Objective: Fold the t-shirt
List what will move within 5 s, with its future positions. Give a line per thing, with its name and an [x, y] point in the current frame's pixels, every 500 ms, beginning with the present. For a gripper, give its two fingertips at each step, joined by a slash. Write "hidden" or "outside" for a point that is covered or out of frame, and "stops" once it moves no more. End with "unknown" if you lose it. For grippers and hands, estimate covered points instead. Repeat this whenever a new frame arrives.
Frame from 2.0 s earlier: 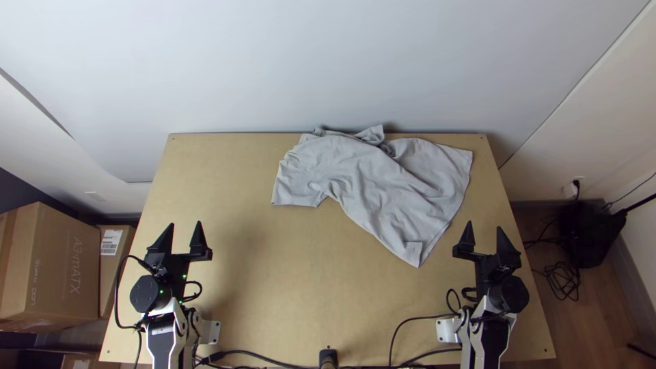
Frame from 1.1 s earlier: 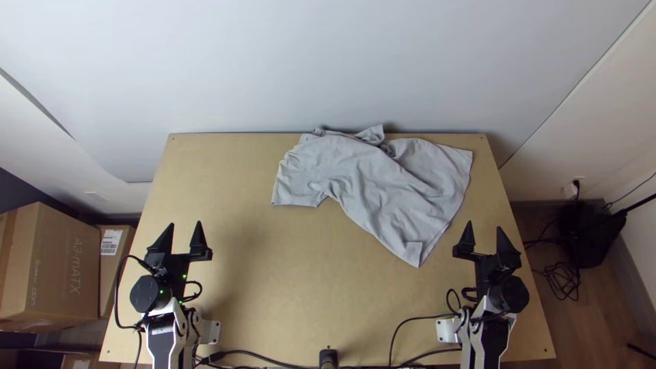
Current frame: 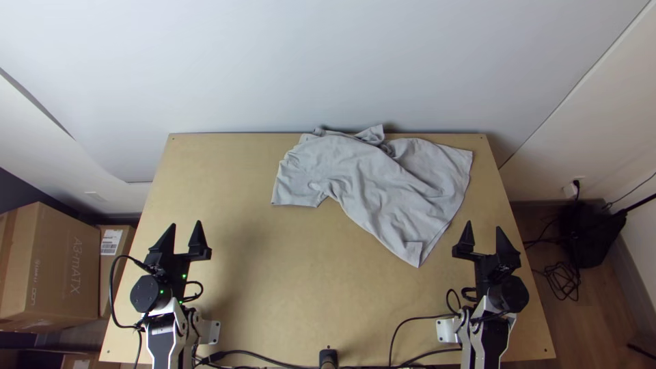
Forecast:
robot's left gripper: [177, 223]/[206, 222] [176, 227]/[205, 223] [186, 212]/[215, 212] [231, 228]/[257, 240] [239, 247]/[262, 266] [242, 250]/[265, 268] [248, 252]/[270, 272] [256, 252]/[277, 273] [258, 251]/[278, 273] [259, 251]/[279, 274] [290, 240]/[310, 263]
robot's right gripper: [467, 220]/[499, 226] [460, 216]/[493, 217] [453, 186]/[489, 182] [400, 143]/[432, 131] [316, 150]/[341, 138] [300, 173]/[324, 166] [308, 184]/[331, 176] [315, 184]/[338, 176] [309, 191]/[331, 178] [318, 181]/[340, 169] [340, 170]/[363, 161]

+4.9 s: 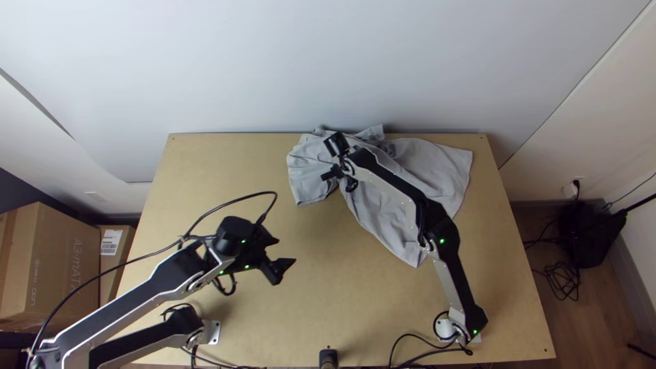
gray t-shirt: [382, 183] [391, 184] [393, 184] [394, 184] [393, 185] [386, 191] [372, 202] stops
robot's left gripper: [280, 243]/[298, 266] [328, 249]/[349, 263] [365, 264]/[388, 271] [378, 250]/[403, 253] [378, 247]/[404, 250] [337, 248]/[361, 257] [304, 257]/[304, 257] [295, 262]/[295, 262] stops
robot's right gripper: [333, 171]/[356, 161] [361, 166]/[386, 160] [389, 171]/[392, 171] [394, 170]/[394, 170] [395, 168]/[395, 168] [399, 167]/[399, 167] [386, 192]/[390, 192] [387, 209]/[415, 206] [370, 173]/[399, 171] [378, 196]/[406, 197] [335, 183]/[362, 178]

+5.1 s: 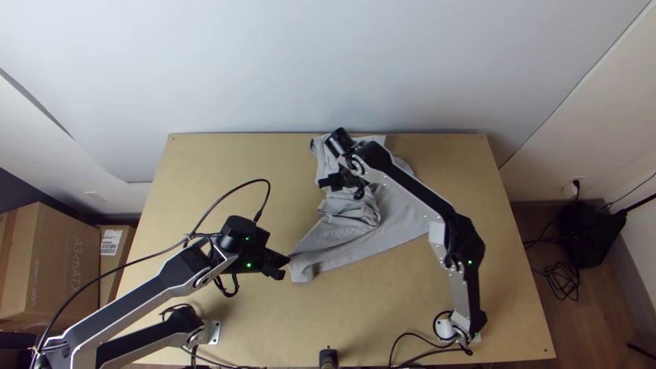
gray t-shirt: [368, 205] [368, 205] [368, 205] [367, 206] [367, 206] [366, 207] [366, 207] [362, 205] [355, 197] [332, 160] [309, 124]
robot's left gripper: [290, 263]/[290, 263] [292, 263]/[292, 263] [285, 256]/[302, 269] [284, 255]/[301, 269] [290, 260]/[293, 262] [291, 262]/[291, 262] [291, 262]/[291, 262] [273, 246]/[294, 260] [253, 224]/[273, 233] [182, 146]/[214, 145] [147, 73]/[147, 73]
robot's right gripper: [328, 186]/[355, 181] [313, 196]/[339, 188] [317, 209]/[342, 200] [320, 205]/[345, 196] [311, 195]/[337, 186] [315, 199]/[339, 190] [318, 196]/[342, 187] [322, 196]/[346, 187] [335, 150]/[365, 146] [378, 105]/[413, 104] [428, 55]/[468, 62]

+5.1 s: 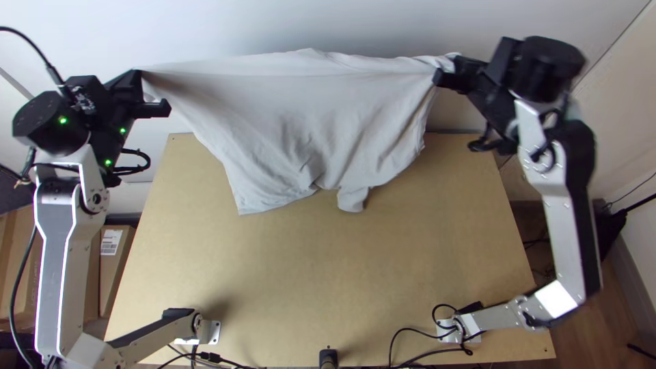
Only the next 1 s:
gray t-shirt: [304, 117] [302, 144] [297, 242]
robot's left gripper: [133, 64]/[133, 64] outside outside
robot's right gripper: [441, 49]/[483, 57] [543, 90]/[583, 87] [556, 138]/[592, 126]

